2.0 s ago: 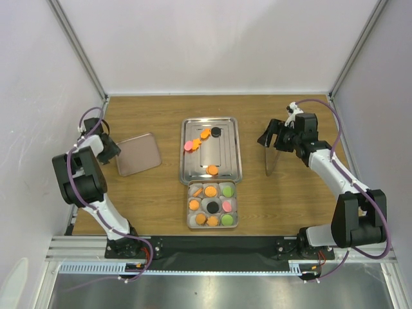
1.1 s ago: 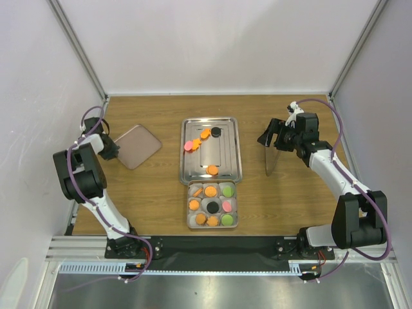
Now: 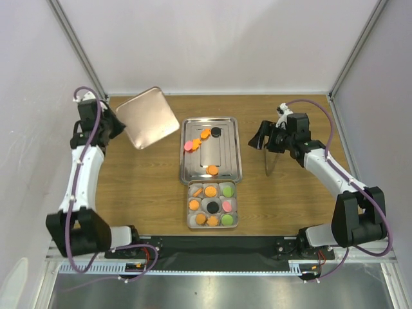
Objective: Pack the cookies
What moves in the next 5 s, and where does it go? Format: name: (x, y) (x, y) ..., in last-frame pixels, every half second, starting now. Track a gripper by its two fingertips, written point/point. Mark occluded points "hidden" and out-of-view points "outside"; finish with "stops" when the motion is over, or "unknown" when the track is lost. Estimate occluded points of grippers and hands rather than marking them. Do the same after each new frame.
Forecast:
rose-gold square tin lid: (147, 118) (193, 147) (210, 158) (217, 157) (225, 146) (233, 127) (236, 122) (237, 125) (237, 133) (236, 135) (232, 131)
robot's left gripper: (123, 125)/(123, 125) (167, 145)/(167, 145) (186, 153)/(186, 153) (190, 153)/(191, 153) (187, 154)/(199, 153) (204, 149)/(223, 162) (218, 152)/(232, 167) (226, 142)/(237, 155) (233, 139)/(238, 147) (234, 138)/(236, 141) (232, 137)/(233, 138)
robot's right gripper: (249, 143)/(264, 146) (231, 142)/(245, 140) (219, 151)/(232, 150) (227, 147)/(228, 147) (235, 139)/(236, 140) (249, 118)/(250, 119) (251, 111)/(252, 112) (252, 115)/(253, 116) (250, 123)/(251, 124) (249, 126)/(250, 127) (246, 120)/(255, 128)

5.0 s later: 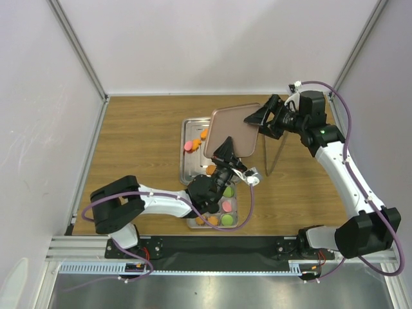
rose-gold square tin lid: (232, 131) (232, 127) (225, 172) (221, 195) (219, 197) (218, 197) (217, 198) (216, 199) (215, 199) (214, 201) (213, 202)
robot's left gripper: (232, 137)/(233, 138) (223, 141)/(226, 142) (218, 175)/(219, 175) (218, 198)/(218, 197) (215, 194)/(216, 193) (214, 195)/(214, 195) (213, 195)/(214, 194) (211, 196)/(213, 193) (206, 194)/(208, 191) (197, 194)/(200, 190) (190, 196)/(194, 192)
robot's right gripper: (246, 120)/(255, 128) (264, 104)/(281, 109) (256, 144)/(273, 147) (244, 176)/(259, 176) (239, 186)/(251, 188) (232, 192)/(242, 194) (230, 193)/(241, 195) (229, 195)/(239, 197) (228, 195)/(238, 196) (226, 194)/(236, 195) (225, 196)/(235, 197)

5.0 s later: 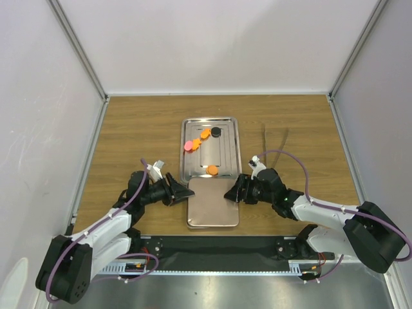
robot's left gripper: (190, 196)/(194, 192) (182, 195)/(189, 190) (179, 199)/(188, 194) (185, 203)/(195, 200) (186, 204)/(196, 201) (187, 204)/(196, 202) (188, 205)/(196, 202) (190, 205)/(196, 202) (188, 194)/(198, 192) (176, 168)/(188, 169) (174, 169)/(186, 170)
robot's right gripper: (225, 196)/(235, 197) (224, 195)/(235, 196) (222, 194)/(235, 195) (219, 194)/(233, 194) (214, 193)/(233, 191) (212, 193)/(233, 190) (213, 193)/(234, 191) (218, 200)/(238, 197) (227, 179)/(247, 179) (245, 153)/(266, 154) (249, 156)/(270, 157)

